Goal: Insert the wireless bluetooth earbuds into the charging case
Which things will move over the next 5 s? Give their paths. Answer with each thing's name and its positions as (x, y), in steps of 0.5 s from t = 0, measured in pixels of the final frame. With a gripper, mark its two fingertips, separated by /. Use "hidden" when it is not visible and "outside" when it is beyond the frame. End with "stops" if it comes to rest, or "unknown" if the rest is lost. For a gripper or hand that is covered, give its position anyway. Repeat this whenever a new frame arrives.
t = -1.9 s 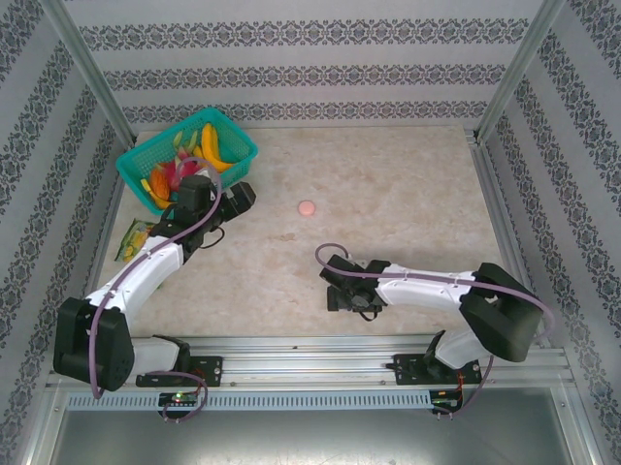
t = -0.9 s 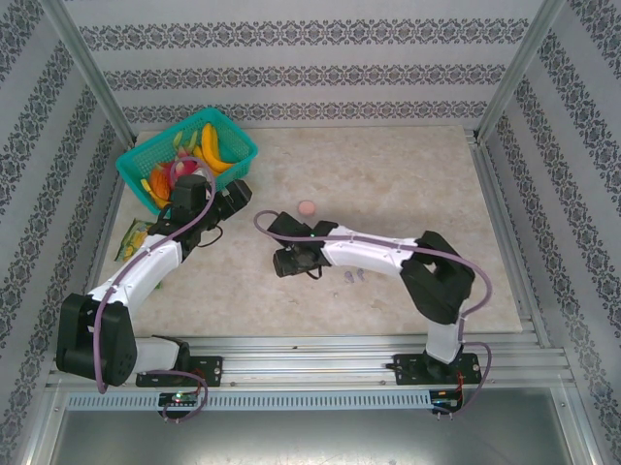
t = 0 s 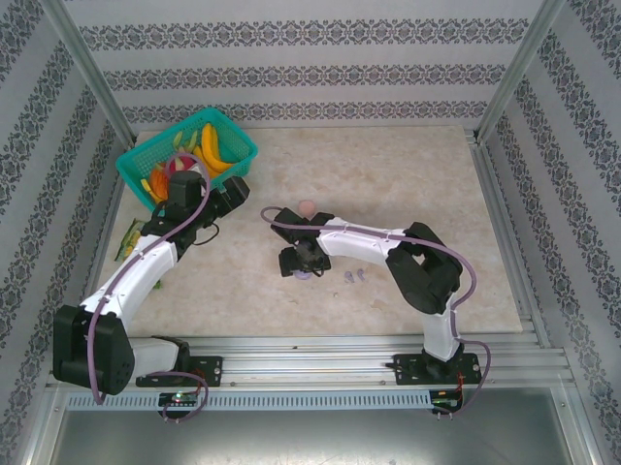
purple charging case: (302, 273) (302, 273) (299, 281) (298, 283) (298, 283) (298, 283) (298, 283) (297, 283) (309, 264) (324, 240) (323, 224)
robot's left gripper: (218, 204)/(244, 187) (219, 207)/(244, 190) (218, 207)/(244, 190) (218, 206)/(243, 189) (218, 206)/(243, 189) (218, 207)/(243, 190) (218, 207)/(243, 190) (218, 207)/(243, 190) (224, 209)/(248, 192) (239, 223)/(260, 208) (269, 234)/(288, 226)
robot's right gripper: (291, 271)/(315, 267) (285, 270)/(310, 267) (288, 273)/(311, 271) (285, 284)/(309, 280) (284, 283)/(306, 276) (286, 287)/(307, 276) (288, 290)/(307, 279) (290, 288)/(304, 280) (307, 270)/(322, 267) (315, 239)/(330, 244) (318, 217)/(329, 227)

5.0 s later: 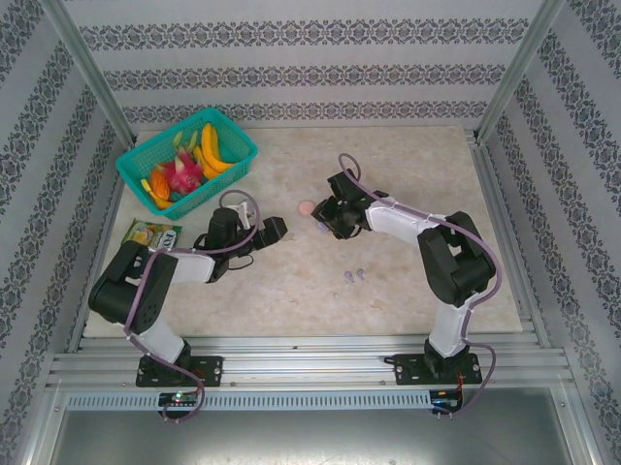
purple charging case: (323, 225) (318, 215) (315, 212) (313, 213) (312, 213) (312, 214) (312, 206) (312, 195) stops
robot's left gripper: (267, 234)/(286, 226) (286, 233)/(300, 229) (298, 225)/(309, 222) (304, 216)/(313, 213) (307, 213)/(314, 211) (311, 212)/(314, 211) (309, 211)/(312, 210) (311, 198)/(313, 198) stops
robot's right gripper: (318, 218)/(329, 228) (313, 206)/(321, 218) (310, 204)/(317, 217) (307, 205)/(314, 218) (306, 204)/(313, 217) (307, 205)/(313, 218) (308, 196)/(318, 215) (345, 186)/(354, 199) (322, 201)/(331, 205) (320, 199)/(327, 204) (337, 202)/(343, 210)

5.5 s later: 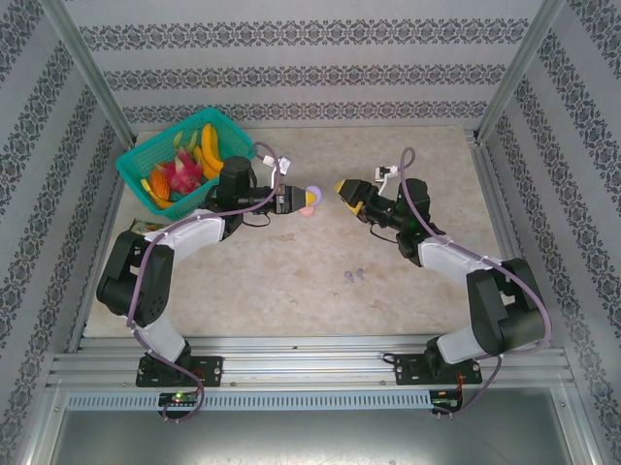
robot's right gripper: (335, 187)/(342, 197) (314, 186)/(319, 206) (305, 181)/(308, 199) (306, 183)/(308, 196) (308, 182)/(310, 195) (308, 182)/(310, 195) (309, 177)/(312, 196) (346, 169)/(353, 182) (325, 194)/(333, 197) (322, 198)/(330, 202) (328, 197)/(335, 202)

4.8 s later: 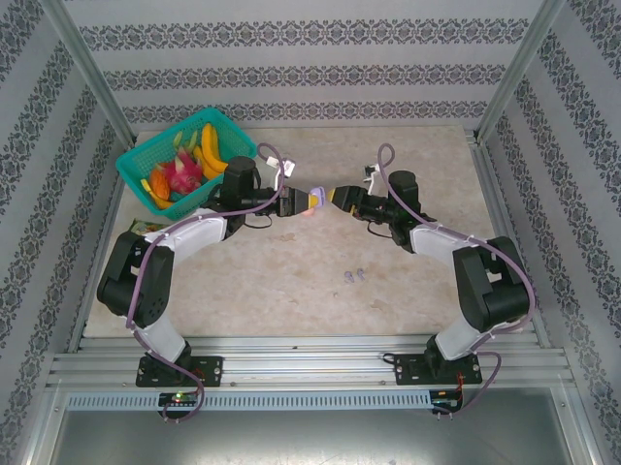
robot's left gripper: (314, 200)/(316, 201) (314, 200)/(316, 201) (316, 198)/(317, 199) (316, 198)/(318, 199) (316, 198)/(318, 198) (316, 197)/(318, 198) (316, 196)/(320, 197) (312, 190)/(324, 195) (295, 175)/(312, 187) (276, 172)/(300, 184) (286, 174)/(305, 187)
robot's right gripper: (328, 196)/(336, 200) (338, 199)/(345, 204) (328, 200)/(334, 203) (323, 198)/(329, 201) (322, 197)/(327, 199) (323, 196)/(325, 197) (324, 197)/(325, 197) (327, 191)/(327, 191) (335, 186)/(335, 186) (334, 186)/(334, 186) (338, 181)/(338, 181)

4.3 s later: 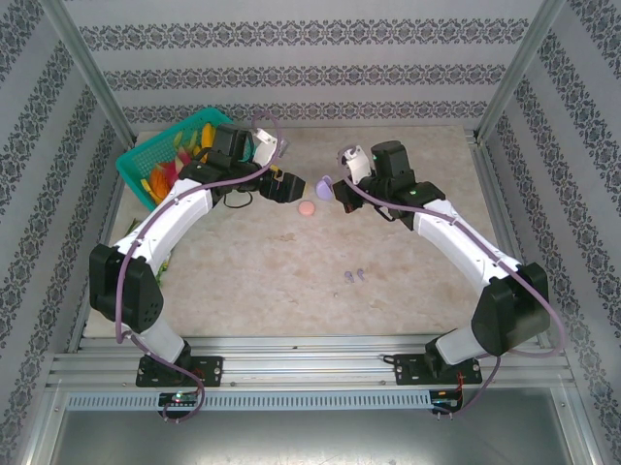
purple charging case: (324, 188) (321, 186) (317, 184) (310, 186) (304, 189) stops
robot's left gripper: (282, 174)/(305, 187) (279, 166)/(302, 178) (295, 177)/(307, 192) (296, 188)/(304, 200) (297, 191)/(303, 201) (300, 193)/(305, 202) (301, 195)/(305, 202) stops
robot's right gripper: (334, 188)/(334, 188) (337, 183)/(337, 183) (330, 178)/(330, 178) (319, 181)/(319, 181) (313, 188)/(313, 188) stops

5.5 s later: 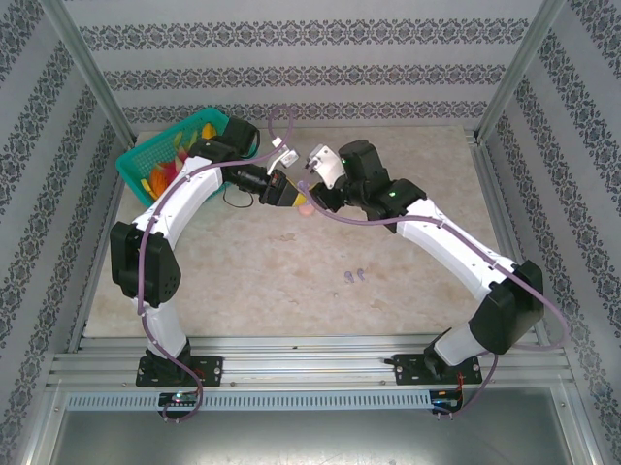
purple charging case: (304, 192) (304, 194) (295, 197) (291, 199) (296, 203) stops
robot's left gripper: (303, 199)/(304, 202) (301, 200)/(304, 202) (293, 204)/(296, 208) (292, 206)/(296, 210) (302, 206)/(306, 211) (303, 214)/(307, 220) (302, 206)/(306, 212) stops
robot's right gripper: (312, 189)/(322, 178) (354, 184)/(375, 175) (360, 214)/(382, 214) (360, 234)/(381, 238) (357, 251)/(379, 256) (359, 261)/(379, 268) (351, 261)/(369, 267) (336, 264)/(351, 264) (339, 274)/(352, 272) stops

